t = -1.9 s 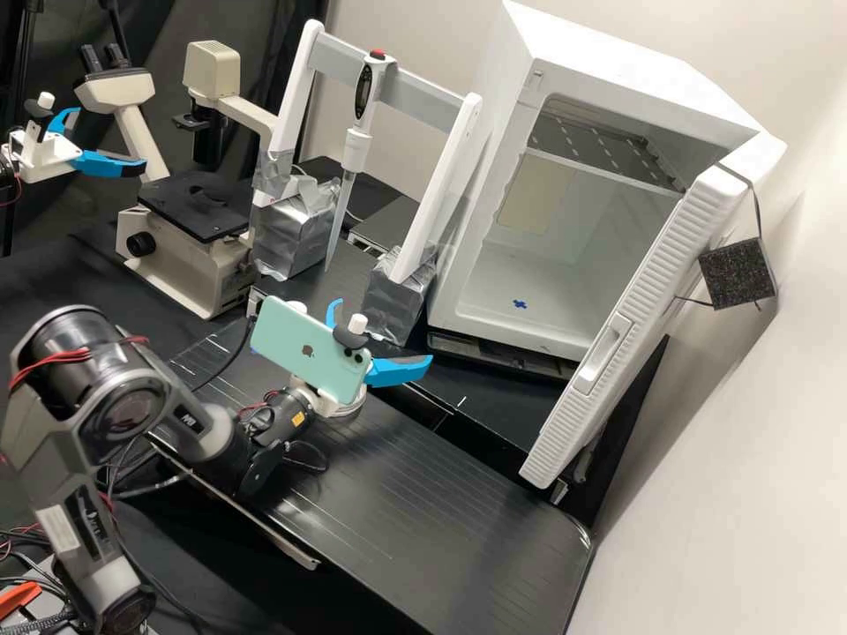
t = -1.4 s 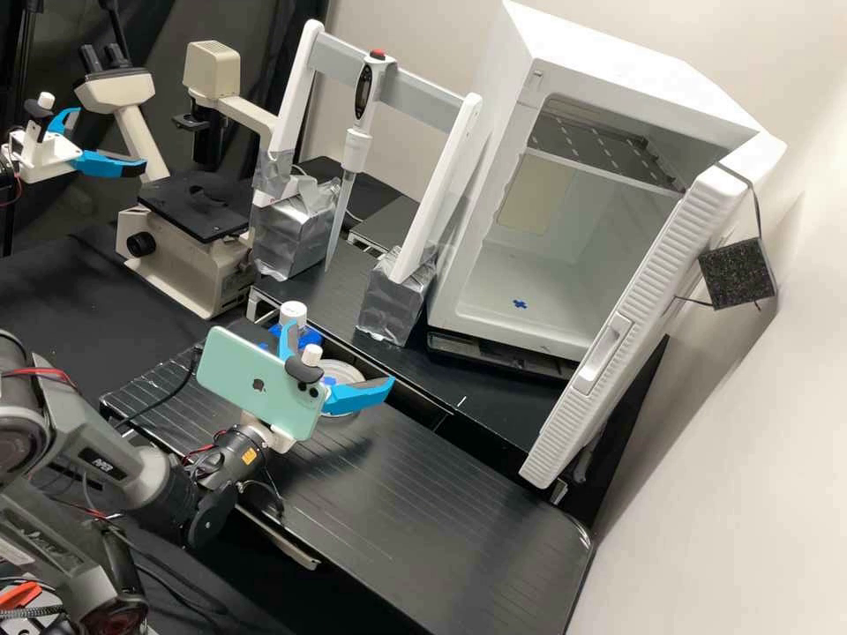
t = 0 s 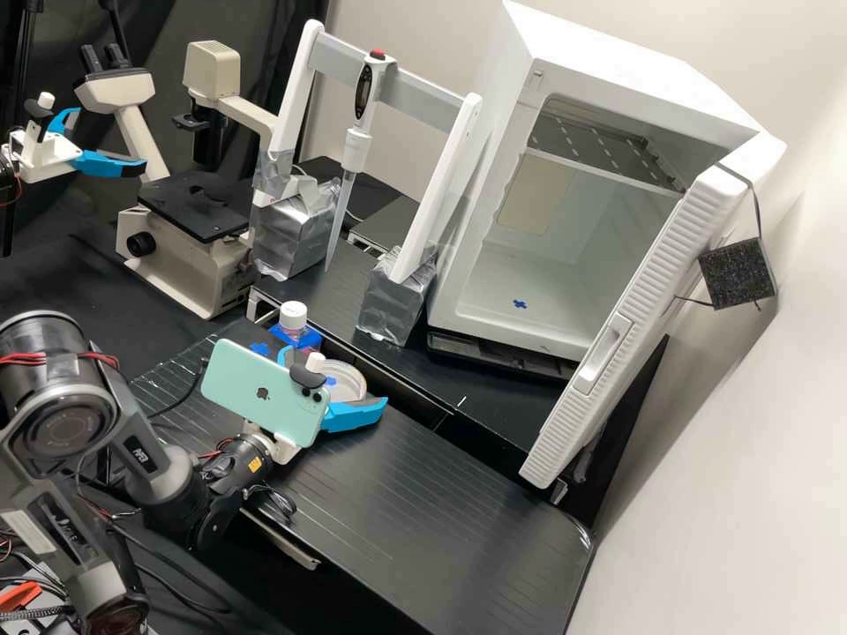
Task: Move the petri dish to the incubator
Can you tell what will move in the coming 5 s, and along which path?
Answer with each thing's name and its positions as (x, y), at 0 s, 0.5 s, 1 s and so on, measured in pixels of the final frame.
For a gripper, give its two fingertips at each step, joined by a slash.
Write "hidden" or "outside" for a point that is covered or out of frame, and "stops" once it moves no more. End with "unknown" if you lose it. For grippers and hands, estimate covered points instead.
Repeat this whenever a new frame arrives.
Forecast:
clear petri dish: (336, 388) (336, 388) (336, 388) (336, 388) (336, 388) (340, 389) (350, 393) (361, 396) (363, 396) (354, 390) (352, 389)
robot's right gripper: (383, 404)/(290, 352) (386, 403)/(292, 351) (389, 403)/(296, 352) (391, 401)/(298, 353) (385, 391)/(311, 354) (383, 390)/(309, 353) (382, 391)/(307, 353) (397, 405)/(324, 360) (412, 413)/(342, 362) (400, 401)/(327, 352) (403, 415)/(314, 354)

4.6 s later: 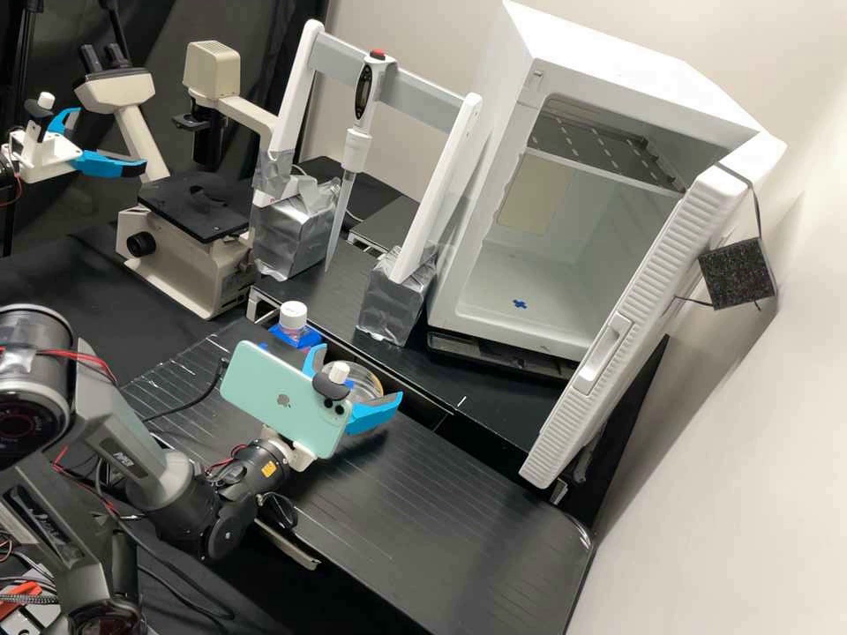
robot's right gripper: (399, 400)/(326, 352) (404, 416)/(313, 353) (400, 407)/(326, 358) (407, 422)/(316, 359) (402, 428)/(311, 363) (395, 425)/(302, 363) (396, 432)/(303, 373) (395, 423)/(322, 377) stops

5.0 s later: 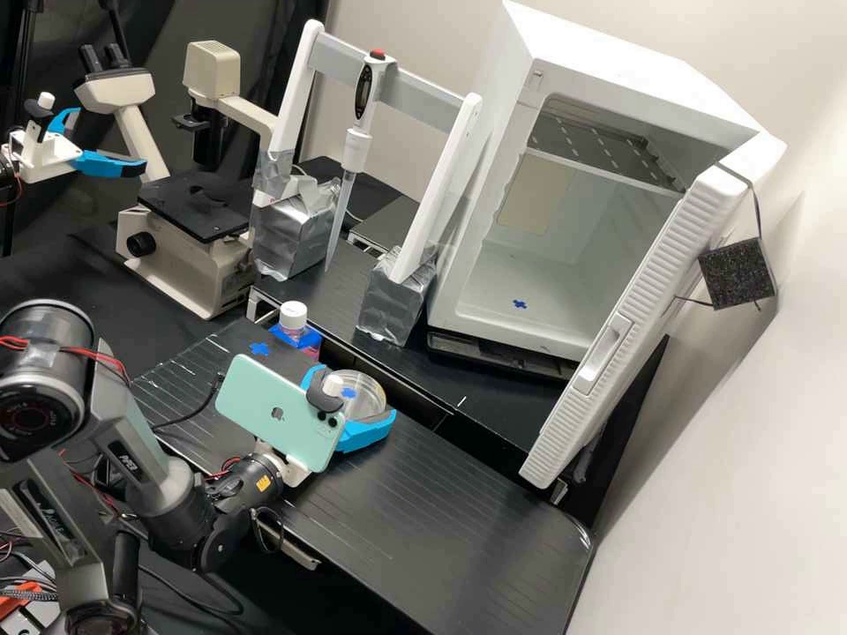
clear petri dish: (355, 397) (409, 380) (462, 351) (487, 339) (512, 327) (537, 315) (535, 308) (528, 304) stops
robot's right gripper: (393, 419)/(321, 372) (448, 406)/(380, 352) (497, 376)/(431, 318) (552, 323)/(491, 272) (572, 317)/(514, 270) (576, 333)/(519, 287) (572, 326)/(512, 284) (569, 327)/(493, 278) (553, 323)/(474, 276) (556, 345)/(476, 293) (545, 385)/(462, 317)

